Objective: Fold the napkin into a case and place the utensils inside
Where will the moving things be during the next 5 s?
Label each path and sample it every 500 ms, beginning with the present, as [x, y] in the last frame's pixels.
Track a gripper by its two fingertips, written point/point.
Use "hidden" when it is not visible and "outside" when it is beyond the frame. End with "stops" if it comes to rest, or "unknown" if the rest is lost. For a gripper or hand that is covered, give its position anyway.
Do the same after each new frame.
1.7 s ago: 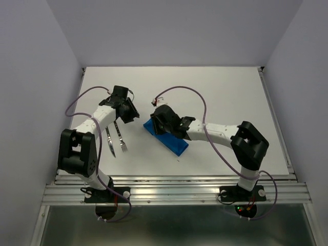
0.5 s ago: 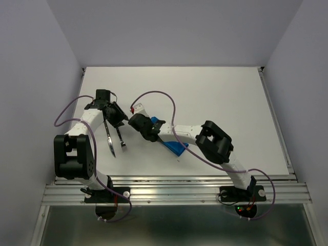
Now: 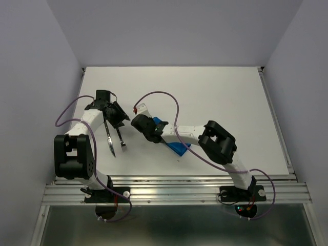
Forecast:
blue folded napkin: [169, 136] [171, 137] [174, 138] [175, 138] stops
robot's left gripper: [124, 124]/[129, 119] [131, 125]/[138, 120] [141, 128]/[146, 125] [151, 128]/[155, 127] [155, 129]/[157, 128] [157, 128]/[159, 127] [157, 128]/[159, 127] [157, 128]/[159, 127] [157, 129]/[161, 129] [160, 129]/[162, 129] [160, 130]/[160, 130]
robot's right gripper: [150, 128]/[150, 128] [153, 125]/[153, 125] [157, 125]/[157, 125] [157, 126]/[157, 126] [159, 125]/[159, 125] [163, 125]/[163, 125] [167, 126]/[167, 126] [170, 129]/[170, 129] stops

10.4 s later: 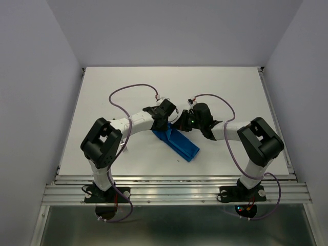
robot's right gripper: [171, 127]/[171, 127] [170, 127]/[170, 127] [170, 127]/[170, 127] [170, 127]/[170, 127] [167, 124]/[167, 124] [162, 129]/[162, 129] [160, 133]/[160, 133] [158, 131]/[158, 131] [162, 132]/[162, 132] [162, 129]/[164, 130] [161, 127]/[165, 127]

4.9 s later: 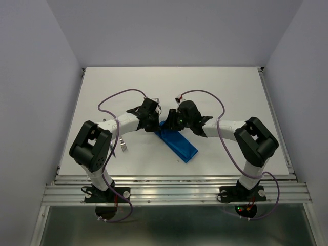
robot's left gripper: [159, 131]/[159, 131] [159, 131]/[159, 131] [159, 131]/[159, 131] [159, 131]/[159, 131] [160, 131]/[160, 131] [160, 131]/[160, 131] [160, 131]/[160, 131] [160, 132]/[160, 132] [159, 131]/[159, 131] [161, 129]/[161, 129] [168, 129]/[168, 129]
robot's right gripper: [161, 127]/[165, 128] [161, 127]/[164, 127] [159, 126]/[163, 126] [161, 127]/[161, 127] [162, 127]/[162, 127] [162, 130]/[162, 130] [162, 131]/[162, 131] [160, 132]/[160, 132] [157, 132]/[157, 132] [161, 132]/[162, 132] [167, 128]/[170, 129]

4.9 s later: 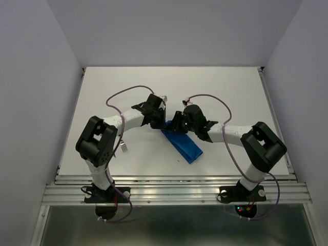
robot's right gripper: [165, 129]/[168, 129] [171, 127]/[172, 127] [180, 125]/[181, 126] [173, 129]/[173, 129] [171, 126]/[174, 127] [169, 122]/[170, 123] [170, 124]/[172, 124] [171, 125]/[171, 125] [167, 128]/[167, 128] stops

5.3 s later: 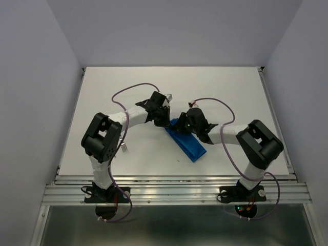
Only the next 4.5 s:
robot's right gripper: [170, 128]/[172, 129] [173, 124]/[175, 125] [177, 123]/[180, 124] [175, 123]/[176, 124] [175, 125]/[175, 125] [174, 127]/[174, 127] [172, 128]/[172, 128] [169, 128]/[169, 128] [168, 128]/[169, 128] [172, 129]/[173, 130]

